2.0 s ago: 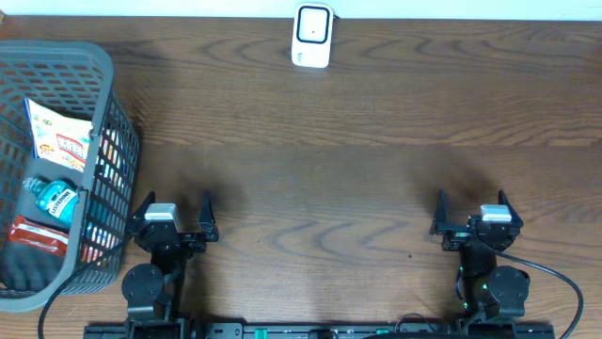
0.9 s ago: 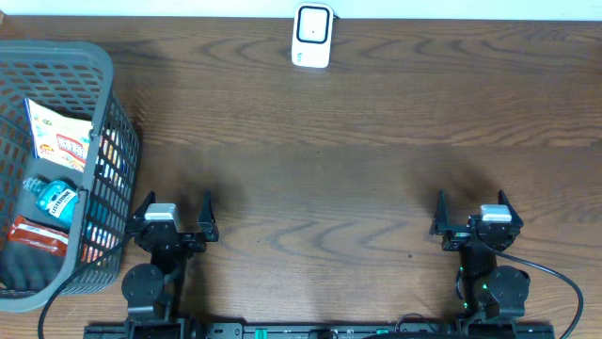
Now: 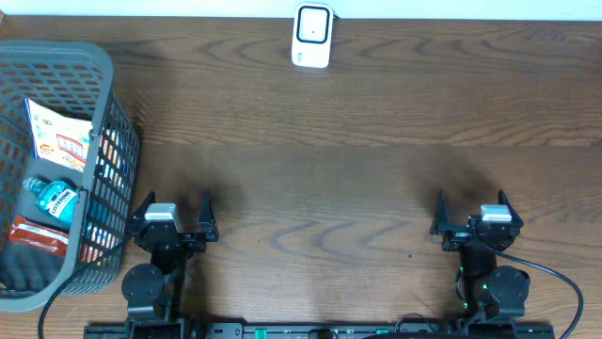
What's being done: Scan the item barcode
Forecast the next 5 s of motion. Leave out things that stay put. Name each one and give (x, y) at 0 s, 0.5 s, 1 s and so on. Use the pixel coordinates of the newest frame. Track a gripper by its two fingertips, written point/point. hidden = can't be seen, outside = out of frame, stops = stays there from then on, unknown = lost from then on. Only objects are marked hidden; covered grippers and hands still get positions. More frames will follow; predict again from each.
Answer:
robot's left gripper: (154, 193)/(204, 192) (154, 193)/(204, 192) (154, 193)/(204, 192) (154, 193)/(204, 192) (154, 195)/(205, 196) (141, 187)/(198, 193) (92, 122)/(159, 113) (15, 119)/(66, 76) (14, 208)/(42, 164) (60, 231)/(92, 196) (66, 213)/(84, 192)

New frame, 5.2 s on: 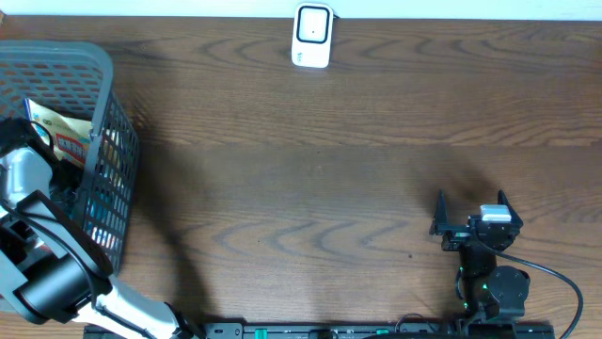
blue Listerine mouthwash bottle: (64, 202) (39, 171) (89, 120) (186, 103) (259, 128) (279, 151) (303, 171) (316, 183) (314, 183) stops
robot's left gripper: (65, 213)/(83, 191) (12, 185)/(31, 156) (31, 129)/(45, 98) (198, 113)/(224, 100) (249, 140)/(277, 132) (261, 162)/(287, 156) (304, 185)/(330, 187) (304, 187)/(330, 189) (291, 190)/(331, 194) (262, 150)/(311, 155) (132, 115)/(196, 98)

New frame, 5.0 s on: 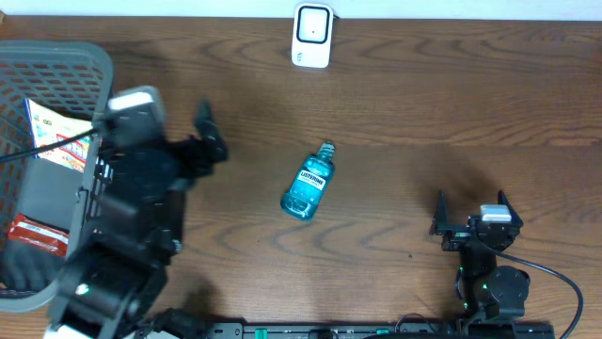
red wrapped snack bar: (45, 237) hidden hidden (45, 237) hidden hidden hidden hidden (67, 147) (210, 101) (252, 120)
robot's left gripper: (132, 115)/(196, 98) (19, 130)/(79, 86) (9, 139)/(53, 89) outside/(11, 168) (29, 249)/(42, 200) (50, 269)/(65, 225) (53, 242)/(54, 241) (38, 201)/(38, 199) (5, 110)/(5, 109) (218, 82)/(219, 81) (294, 148)/(296, 148)

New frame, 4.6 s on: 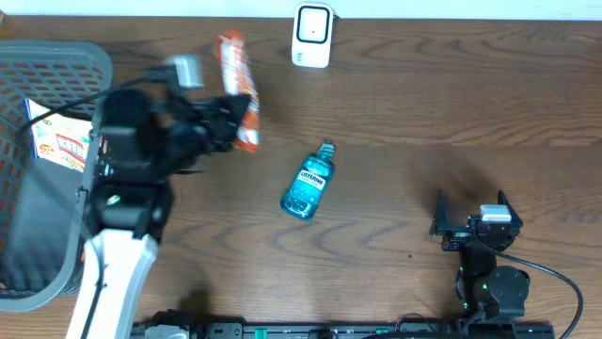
red wrapped snack bar: (239, 91) (255, 127) (272, 163) (278, 177) stops
robot's left gripper: (251, 99)/(252, 99) (288, 159)/(289, 159) (271, 181)/(292, 180) (263, 178)/(300, 176) (258, 178)/(299, 176) (237, 154)/(284, 151) (198, 158)/(251, 152) (197, 144)/(250, 139) (139, 94)/(206, 81) (87, 88)/(158, 67) outside/(13, 95)

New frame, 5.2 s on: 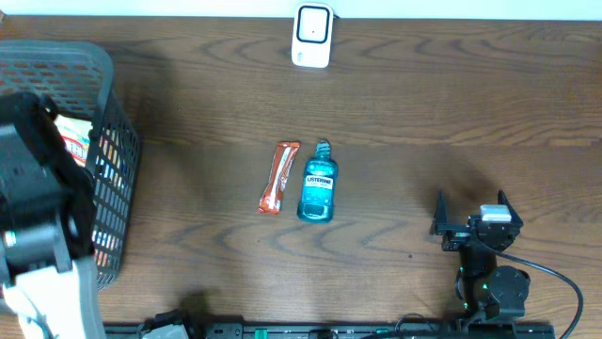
small orange packet: (96, 248) (96, 248) (96, 248) (96, 248) hidden (77, 213) hidden hidden (212, 165) (219, 183) (227, 200)
robot's left gripper: outside (33, 225)/(52, 175) (66, 243)/(87, 198) (80, 245)/(99, 205) (100, 249)/(109, 231) (79, 214)/(80, 212) outside (200, 109)/(202, 107) (218, 158)/(220, 157) (225, 182)/(227, 181) (232, 195)/(234, 193)

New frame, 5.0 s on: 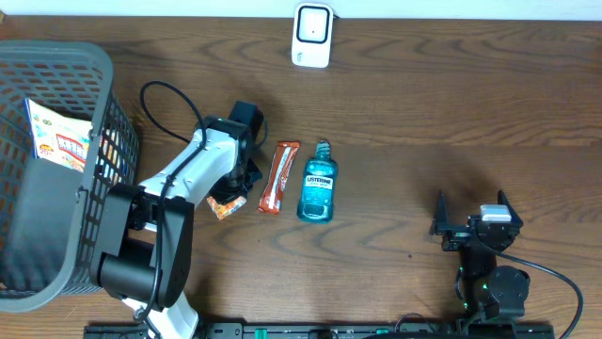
robot's left gripper: (232, 195)/(234, 193) (229, 197)/(239, 190) (220, 210)/(250, 191) (217, 186)/(251, 164) (231, 141)/(275, 122) (193, 96)/(250, 83) outside/(17, 84) (4, 160)/(30, 112) (45, 153)/(73, 116) (63, 154)/(92, 120) (82, 156)/(84, 154)

